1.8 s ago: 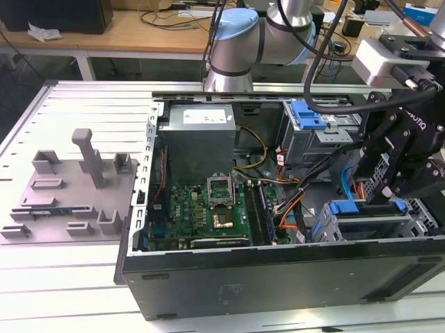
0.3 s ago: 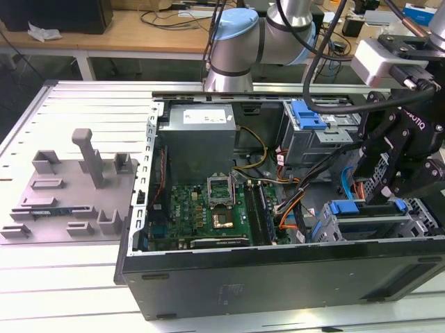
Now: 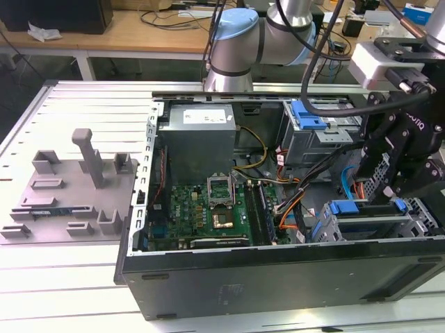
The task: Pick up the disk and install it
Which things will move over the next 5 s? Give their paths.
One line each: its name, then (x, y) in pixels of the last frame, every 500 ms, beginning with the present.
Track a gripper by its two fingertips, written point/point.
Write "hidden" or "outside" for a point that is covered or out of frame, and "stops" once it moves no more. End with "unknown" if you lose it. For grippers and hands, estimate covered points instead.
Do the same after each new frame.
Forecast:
gripper: (364, 175)/(378, 200) (374, 182)/(389, 206) (369, 183)/(382, 206) (365, 177)/(378, 198) (357, 163)/(369, 181) (358, 163)/(371, 179) (361, 165)/(375, 179) (363, 160)/(377, 174) (376, 155)/(391, 168) (379, 151)/(394, 162) (375, 150)/(389, 160)

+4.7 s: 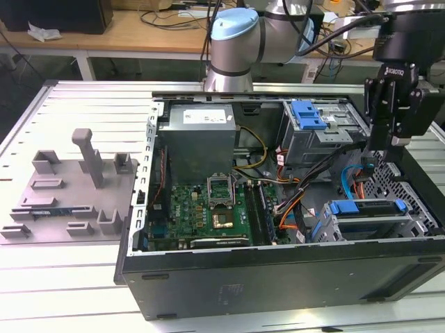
gripper: (377, 150)/(392, 160) (372, 149)/(385, 160) (364, 143)/(376, 152) (366, 145)/(378, 153) (366, 148)/(378, 156) (368, 151)/(376, 156) (369, 153)/(376, 158) (369, 157)/(377, 162) stops

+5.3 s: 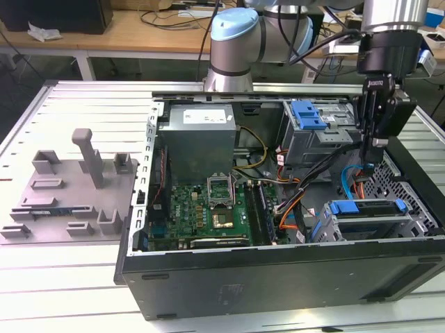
gripper: (369, 159)/(374, 162) (367, 159)/(372, 162) (366, 158)/(372, 161) (367, 160)/(372, 162) (367, 160)/(372, 162) (367, 160)/(372, 162) (367, 160)/(373, 163) (370, 161)/(372, 162) (370, 162)/(372, 163) (372, 167)/(374, 168) (377, 173)/(380, 174)

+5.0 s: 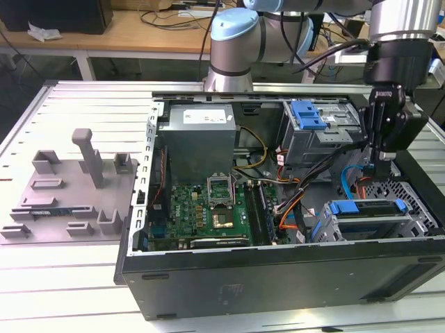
gripper: (377, 173)/(380, 174) (380, 177)/(383, 179) (379, 178)/(381, 180) (378, 177)/(381, 180) (378, 179)/(381, 182) (380, 180)/(382, 183) (384, 177)/(386, 180) (387, 178)/(389, 181) (388, 179)/(390, 183) stops

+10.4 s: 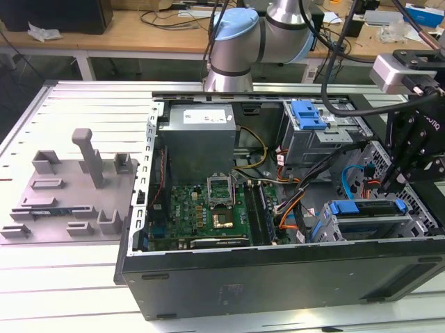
gripper: (390, 184)/(392, 188) (390, 184)/(392, 188) (391, 184)/(393, 188) (391, 185)/(393, 189) (391, 185)/(393, 189) (390, 186)/(392, 190) (389, 187)/(391, 191) (388, 189)/(390, 193) (387, 190)/(390, 194) stops

